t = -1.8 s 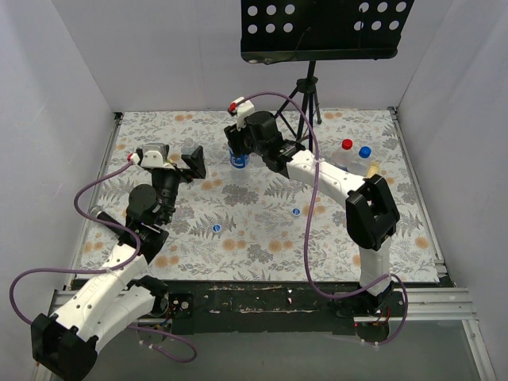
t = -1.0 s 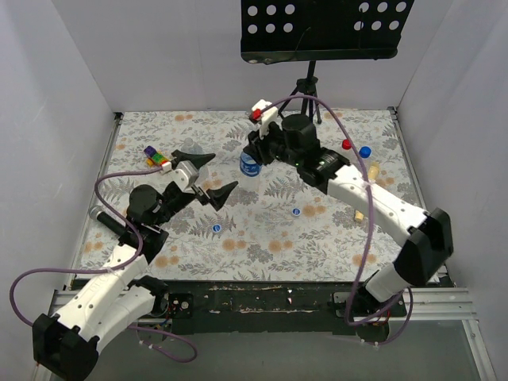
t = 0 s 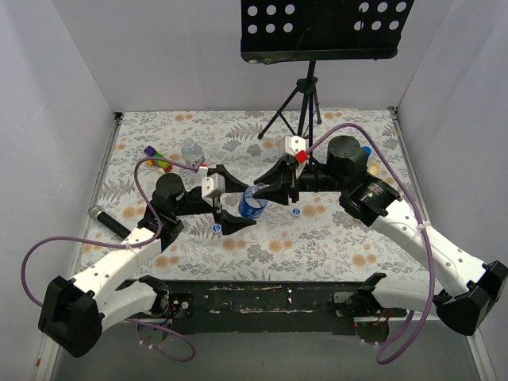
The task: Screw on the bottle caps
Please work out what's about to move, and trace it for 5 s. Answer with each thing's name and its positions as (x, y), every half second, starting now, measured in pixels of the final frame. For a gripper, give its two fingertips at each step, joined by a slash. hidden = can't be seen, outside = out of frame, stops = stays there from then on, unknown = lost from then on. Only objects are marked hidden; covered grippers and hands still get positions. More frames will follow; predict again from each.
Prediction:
blue-labelled plastic bottle: (253, 202) (252, 202) (239, 180) (226, 161) (221, 159) (221, 159) (222, 159) (226, 161) (242, 184) (254, 202) (256, 208)
robot's left gripper: (254, 190)/(257, 222) (257, 197)/(259, 218) (249, 182)/(257, 199) (219, 161)/(236, 171) (214, 159)/(232, 168) (213, 159)/(231, 168) (214, 159)/(232, 168) (219, 160)/(236, 172) (240, 176)/(250, 194) (256, 201)/(260, 221) (257, 204)/(260, 224)
robot's right gripper: (253, 192)/(254, 183) (252, 193)/(253, 184) (258, 189)/(265, 167) (281, 188)/(302, 176) (290, 212)/(308, 201) (291, 212)/(302, 205) (292, 212)/(300, 207) (293, 210)/(299, 206) (291, 183)/(296, 177) (284, 189)/(286, 180) (270, 202)/(270, 194)

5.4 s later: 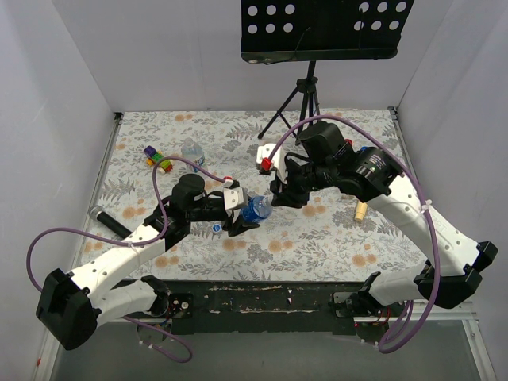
blue-labelled plastic bottle: (256, 209) (256, 213) (255, 214) (254, 216) (252, 212) (258, 202) (265, 208) (268, 220) (267, 220) (257, 214) (244, 206)
blue and white bottle cap: hidden hidden hidden hidden hidden (277, 187) (282, 196) (285, 208) (283, 207) hidden hidden
robot's left gripper: (257, 204)/(260, 225) (257, 208)/(259, 229) (256, 214)/(258, 234) (251, 208)/(258, 227) (243, 204)/(254, 220) (253, 188)/(265, 204) (267, 203)/(271, 222) (271, 216)/(271, 236) (271, 216)/(271, 236) (257, 200)/(264, 219) (236, 196)/(248, 211)
robot's right gripper: (272, 202)/(273, 193) (269, 208)/(270, 199) (268, 212)/(268, 204) (268, 205)/(273, 201) (265, 203)/(271, 202) (260, 173)/(280, 161) (281, 206)/(286, 178) (283, 217)/(282, 194) (280, 214)/(279, 204) (270, 198)/(273, 191) (260, 198)/(266, 195)

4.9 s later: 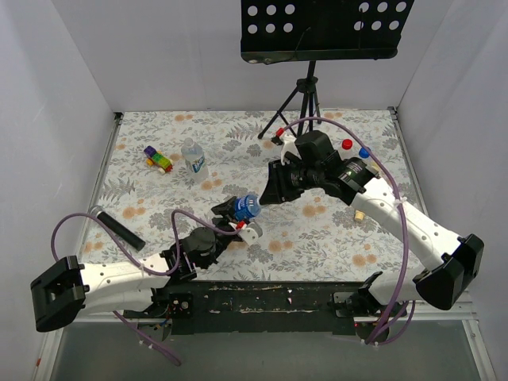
blue-labelled plastic bottle: (245, 207) (254, 205) (268, 212) (269, 221) (267, 220) (258, 214) (249, 207) (261, 196) (269, 218) (270, 224) (269, 223)
blue and white bottle cap: hidden hidden (285, 200) (286, 209) (283, 206) hidden hidden (278, 185) (285, 207) stops
robot's left gripper: (237, 198)/(249, 213) (249, 180)/(261, 196) (270, 211)/(272, 230) (273, 220)/(271, 239) (272, 219)/(271, 238) (256, 200)/(265, 219) (238, 196)/(248, 211) (258, 190)/(266, 209) (271, 216)/(271, 235) (272, 222)/(270, 241) (272, 223)/(270, 242)
robot's right gripper: (261, 199)/(267, 197) (266, 179)/(282, 161) (286, 210)/(289, 181) (283, 218)/(281, 197) (281, 215)/(281, 206) (272, 199)/(276, 194) (265, 200)/(270, 198) (278, 191)/(290, 171) (288, 217)/(287, 191) (286, 220)/(283, 199) (282, 218)/(281, 208)

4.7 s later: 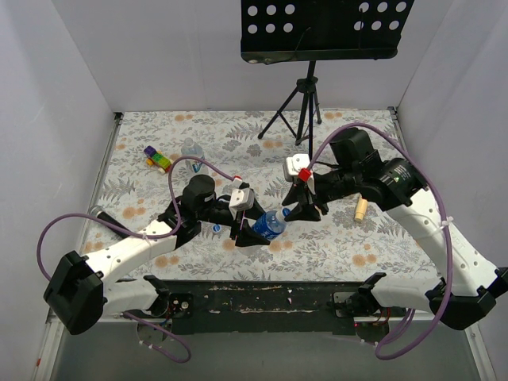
blue-labelled plastic bottle: (270, 225) (268, 222) (262, 208) (262, 201) (279, 189) (315, 175) (324, 175) (328, 175) stops
blue and white bottle cap: (286, 212) (283, 208) (277, 196) (278, 189) hidden hidden hidden hidden hidden hidden (337, 160)
robot's left gripper: (273, 223)/(270, 242) (270, 218)/(270, 237) (262, 201)/(267, 220) (262, 197)/(268, 217) (243, 176)/(264, 199) (185, 155)/(216, 154) (159, 151)/(192, 146) (159, 151)/(193, 147) (163, 150)/(197, 148) (173, 158)/(203, 155) (180, 156)/(206, 147)
robot's right gripper: (284, 218)/(282, 205) (280, 213)/(279, 204) (272, 202)/(276, 187) (272, 195)/(274, 189) (286, 179)/(290, 173) (317, 166)/(324, 162) (326, 168)/(333, 165) (327, 166)/(335, 163) (322, 165)/(343, 156) (320, 160)/(343, 143) (319, 173)/(343, 152)

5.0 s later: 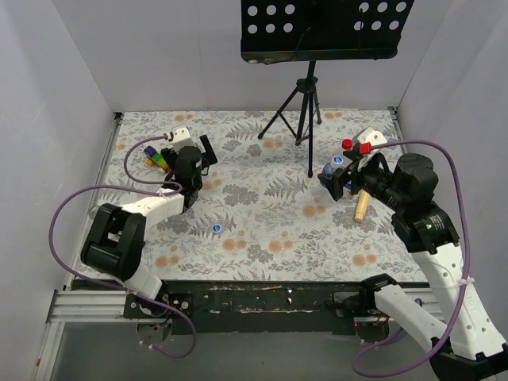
clear plastic bottle: hidden hidden hidden (253, 205) (255, 210) (254, 211) (254, 207) (251, 199) (246, 197) (219, 178) (191, 159)
robot's left gripper: (180, 156)/(206, 147) (183, 152)/(200, 146) (205, 146)/(223, 149) (251, 185)/(256, 202) (263, 205)/(264, 223) (264, 207)/(265, 225) (257, 198)/(262, 229) (254, 188)/(262, 219) (256, 192)/(263, 217) (251, 186)/(260, 202) (189, 156)/(206, 157)
robot's right gripper: (319, 173)/(343, 152) (320, 176)/(344, 154) (312, 182)/(331, 158) (293, 189)/(301, 163) (260, 207)/(263, 184) (250, 207)/(251, 196) (252, 195)/(253, 190) (256, 189)/(258, 182) (255, 187)/(257, 179) (255, 187)/(263, 169) (252, 190)/(265, 172)

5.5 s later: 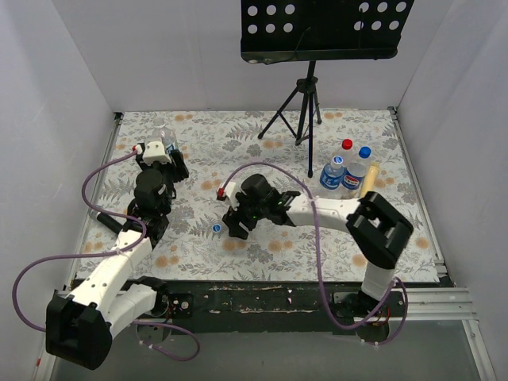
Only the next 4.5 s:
clear plastic bottle: (164, 141) (164, 141) (173, 142) (183, 143) (186, 144) (186, 144) (187, 144) (188, 144) (190, 146) (215, 163)
blue and white bottle cap: (216, 228) hidden hidden hidden hidden (282, 239) (282, 239) (282, 239) (282, 239) hidden
robot's left gripper: (161, 155)/(180, 153) (160, 155)/(179, 153) (167, 154)/(186, 154) (177, 154)/(196, 156) (180, 154)/(198, 157) (179, 154)/(198, 157) (180, 155)/(199, 158) (181, 155)/(199, 158) (182, 155)/(200, 159) (208, 161)/(224, 172)
robot's right gripper: (230, 233)/(237, 216) (214, 231)/(219, 218) (236, 231)/(239, 225) (276, 240)/(281, 235) (278, 243)/(289, 233) (277, 241)/(286, 233) (277, 242)/(284, 235) (277, 242)/(284, 236) (279, 242)/(284, 237) (279, 227)/(284, 221)

